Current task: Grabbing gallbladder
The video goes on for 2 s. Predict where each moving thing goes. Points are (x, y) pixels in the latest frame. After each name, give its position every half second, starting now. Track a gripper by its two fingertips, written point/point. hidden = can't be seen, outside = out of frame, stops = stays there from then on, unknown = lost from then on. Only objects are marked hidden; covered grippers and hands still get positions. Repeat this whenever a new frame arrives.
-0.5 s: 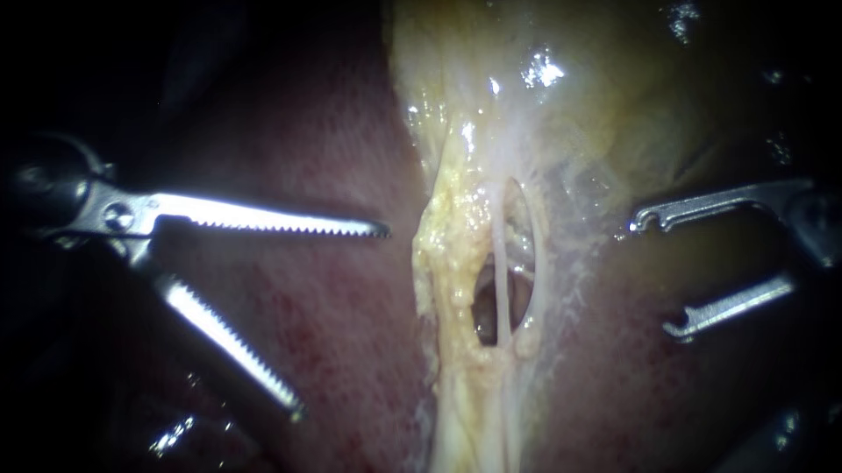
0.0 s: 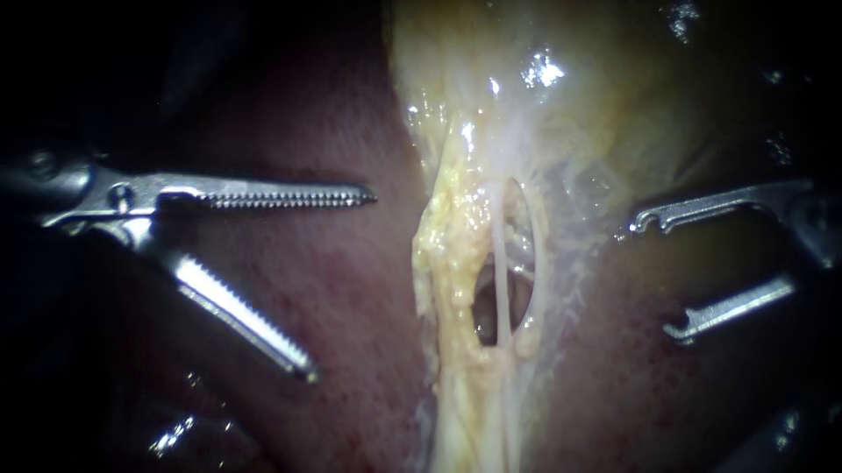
left gripper: (375, 198)/(313, 377) (406, 175)/(369, 344) (443, 181)/(424, 322) (467, 194)/(459, 289) (466, 201)/(462, 244)

